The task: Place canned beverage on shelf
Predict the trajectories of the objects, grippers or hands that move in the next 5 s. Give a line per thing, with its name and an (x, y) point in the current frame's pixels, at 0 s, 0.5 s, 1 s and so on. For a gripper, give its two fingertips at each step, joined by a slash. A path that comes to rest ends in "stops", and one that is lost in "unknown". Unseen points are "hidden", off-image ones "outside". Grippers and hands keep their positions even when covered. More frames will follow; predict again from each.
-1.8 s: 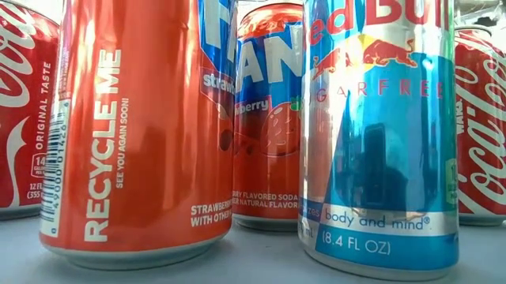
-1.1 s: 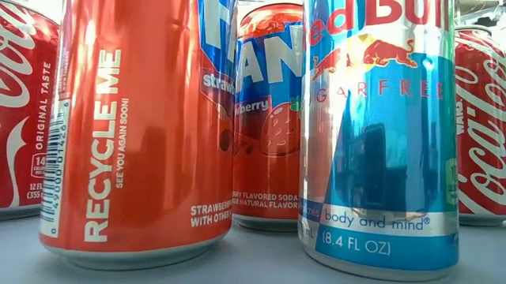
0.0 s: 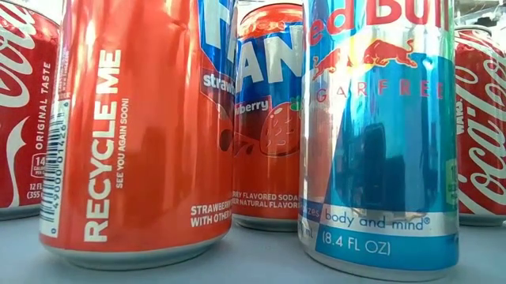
blue and silver Red Bull can: (379, 122) (379, 122) (379, 122) (379, 122) (382, 119) (385, 113) (389, 113) (394, 117) (406, 120) stops

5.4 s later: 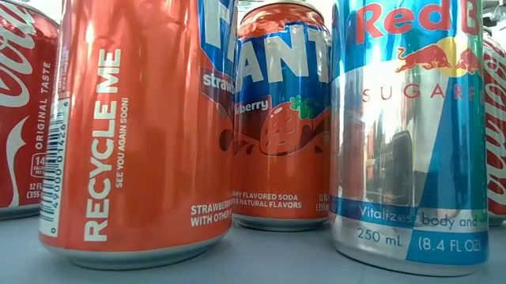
blue and silver Red Bull can: (409, 120) (409, 120) (408, 120) (400, 121) (378, 109) (369, 41) (364, 0) hidden hidden hidden hidden

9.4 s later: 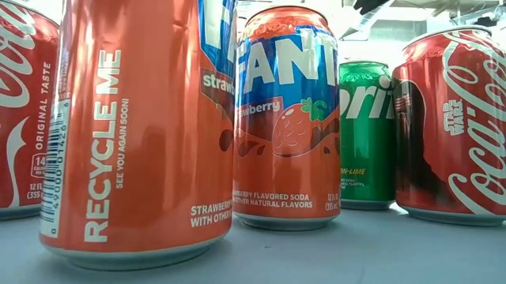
black robot gripper: (353, 9)/(361, 14) (354, 9)/(361, 14) (354, 9)/(361, 14) (356, 10)/(362, 16) (357, 10)/(363, 17) (357, 10)/(363, 17) (357, 10)/(363, 17) (360, 12)/(365, 18) stops

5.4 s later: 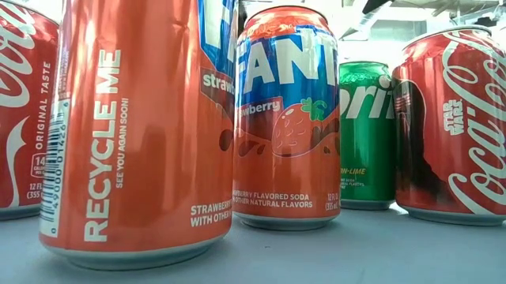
black robot gripper: (362, 11)/(366, 13) (361, 18)/(365, 21) (352, 28)/(359, 29) (340, 38)/(350, 35) (339, 39)/(350, 35) (339, 39)/(350, 35) (339, 39)/(351, 36) (340, 39)/(352, 36) (343, 37)/(355, 35) (348, 34)/(358, 34) (352, 31)/(361, 33)

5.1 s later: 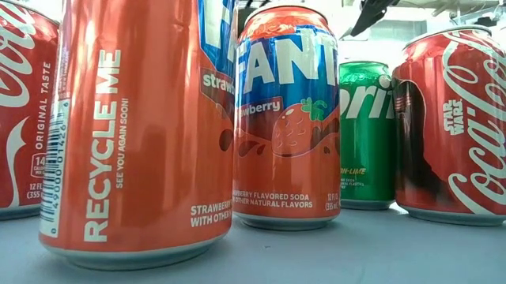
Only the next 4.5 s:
black robot gripper: (353, 30)/(361, 32) (356, 34)/(364, 38) (359, 38)/(366, 44) (362, 41)/(369, 49) (361, 42)/(368, 49) (358, 41)/(366, 49) (358, 41)/(366, 49) (358, 41)/(366, 49) (340, 37)/(349, 45) (328, 37)/(340, 45)

